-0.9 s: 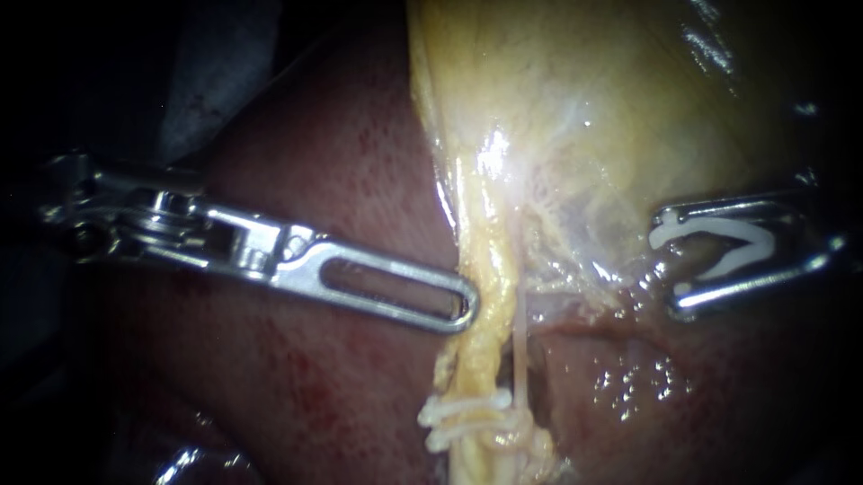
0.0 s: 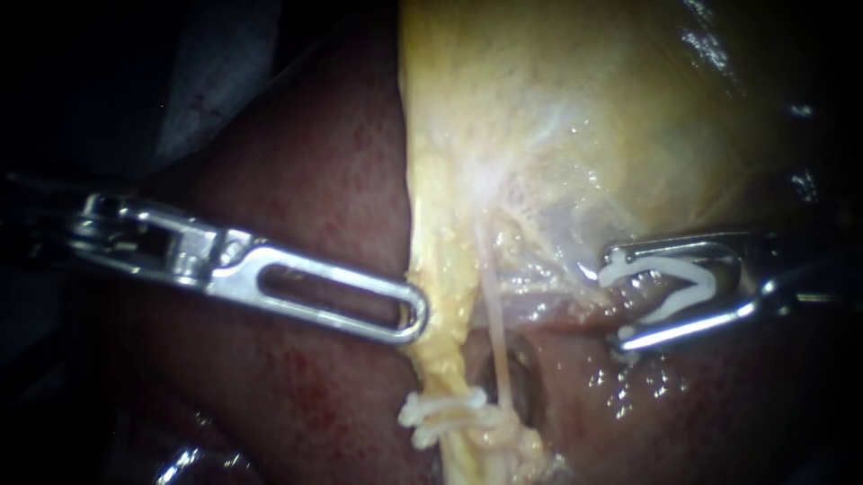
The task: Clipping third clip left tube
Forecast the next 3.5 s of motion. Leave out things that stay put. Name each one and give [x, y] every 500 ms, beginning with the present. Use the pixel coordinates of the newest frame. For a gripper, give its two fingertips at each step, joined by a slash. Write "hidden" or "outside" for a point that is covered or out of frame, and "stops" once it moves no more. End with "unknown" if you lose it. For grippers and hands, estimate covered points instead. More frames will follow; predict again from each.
white surgical clip: [661, 292] [599, 322] [520, 361] [465, 377] [423, 375] stops
yellow duct: [444, 329] [423, 330] [419, 330] [422, 330] stops
left gripper: [429, 318]/[423, 322] [403, 313]/[399, 318] [398, 313]/[394, 317] [403, 317]/[399, 321] [407, 318]/[403, 322] stops
right gripper: [601, 256]/[615, 350] [543, 285]/[551, 381] [469, 325]/[472, 418] [427, 341]/[410, 426] [379, 350]/[378, 427] [371, 352]/[367, 428] [373, 350]/[368, 421] [374, 349]/[369, 416]

